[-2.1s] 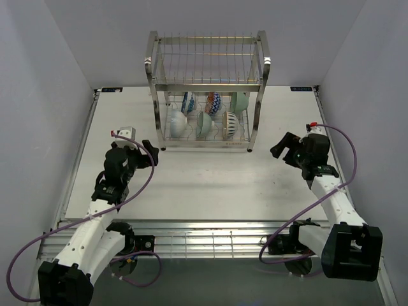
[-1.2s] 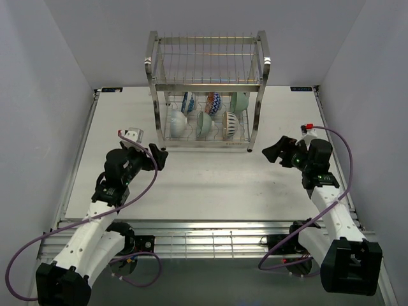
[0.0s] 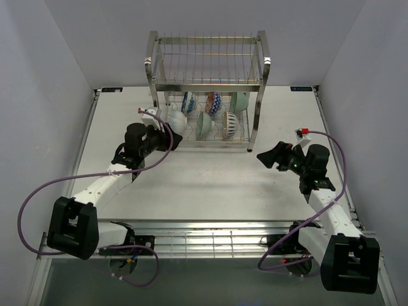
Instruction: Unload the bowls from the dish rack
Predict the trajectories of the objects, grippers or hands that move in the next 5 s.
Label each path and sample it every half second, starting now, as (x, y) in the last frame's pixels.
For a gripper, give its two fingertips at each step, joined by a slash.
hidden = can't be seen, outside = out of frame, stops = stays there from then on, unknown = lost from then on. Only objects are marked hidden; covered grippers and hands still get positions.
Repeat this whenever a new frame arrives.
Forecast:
white bowl: (178, 124) (178, 124) (178, 124) (178, 124) (178, 123) (179, 123) (180, 126) (186, 129) (194, 129) stops
robot's left gripper: (170, 135)/(182, 137) (171, 128)/(183, 130) (166, 126)/(179, 128) (171, 127)/(184, 128) (175, 126)/(184, 126) (178, 128)/(182, 128) (181, 131)/(184, 131) (185, 135)/(187, 135) (182, 138)/(183, 138) (184, 129)/(189, 130) (186, 132)/(195, 131)

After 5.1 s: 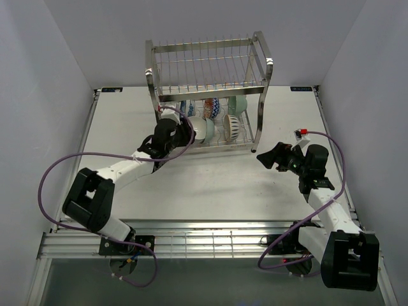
white bowl: (194, 129) (194, 129) (194, 129) (195, 129) (193, 131) (191, 132) (187, 135) (186, 135) (178, 140) (162, 152) (138, 150)
robot's left gripper: (185, 133)/(194, 132) (180, 132)/(190, 130) (181, 136)/(189, 135) (181, 137)/(184, 136) (179, 138)/(181, 137) (177, 139)/(180, 139) (173, 144)/(175, 143) (170, 139)/(172, 138) (165, 144)/(165, 144) (146, 158)/(146, 158) (123, 158)/(123, 158)

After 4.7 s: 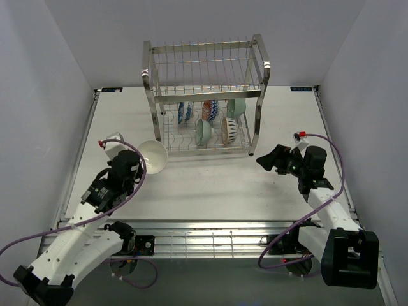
white bowl: (152, 157) (126, 144) (135, 133) (133, 124) stops
robot's left gripper: (136, 162)/(136, 162) (113, 152)/(113, 152) (123, 140)/(123, 140) (122, 130)/(122, 130) (119, 131)/(125, 127) (117, 122)/(124, 117) (169, 153)/(175, 153) (198, 154)/(205, 155) (199, 138)/(208, 141) (199, 130)/(208, 132) (206, 130)/(210, 132)

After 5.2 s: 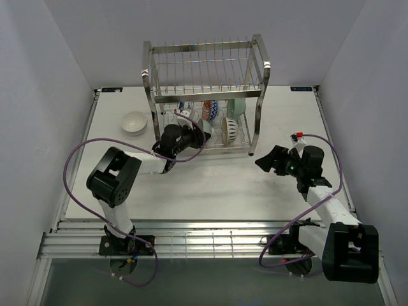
pale green bowl: (203, 132) (203, 132) (202, 134) (201, 135) (202, 135) (205, 136) (207, 137) (208, 135) (215, 150) (207, 167) (179, 165)
robot's left gripper: (208, 134)/(210, 134) (210, 133)/(211, 133) (207, 133)/(208, 133) (204, 133)/(205, 133) (206, 134)/(207, 134) (207, 135)/(208, 134) (209, 135)/(209, 135) (209, 132)/(209, 132) (216, 145)/(216, 145) (212, 167)/(212, 167) (179, 162)/(180, 163)

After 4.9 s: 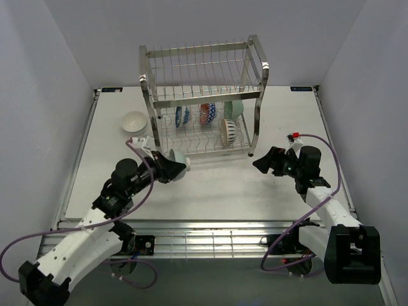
pale green bowl: (179, 165) hidden (108, 125) (120, 115) (128, 116) (132, 120) (133, 122) stops
robot's left gripper: (184, 164)/(185, 164) (147, 163)/(149, 163) (122, 134)/(123, 133) (129, 108)/(130, 107) (137, 113)/(138, 113) (145, 120)/(147, 119) (140, 120)/(146, 119) (138, 120)/(145, 119) (139, 117)/(143, 116) (143, 120)/(144, 119) (141, 122)/(146, 121)

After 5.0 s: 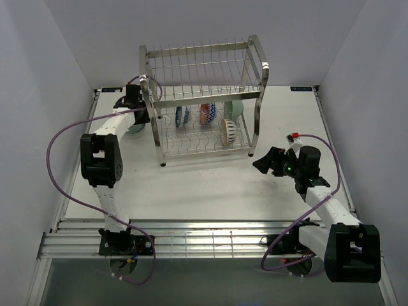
robot's left gripper: (141, 122)/(146, 121) (134, 118)/(143, 117) (124, 129)/(135, 126) (146, 148)/(154, 146) (198, 168)/(205, 169) (223, 147)/(232, 149) (219, 130)/(229, 131) (229, 136)/(237, 136) (233, 134)/(235, 134) stops

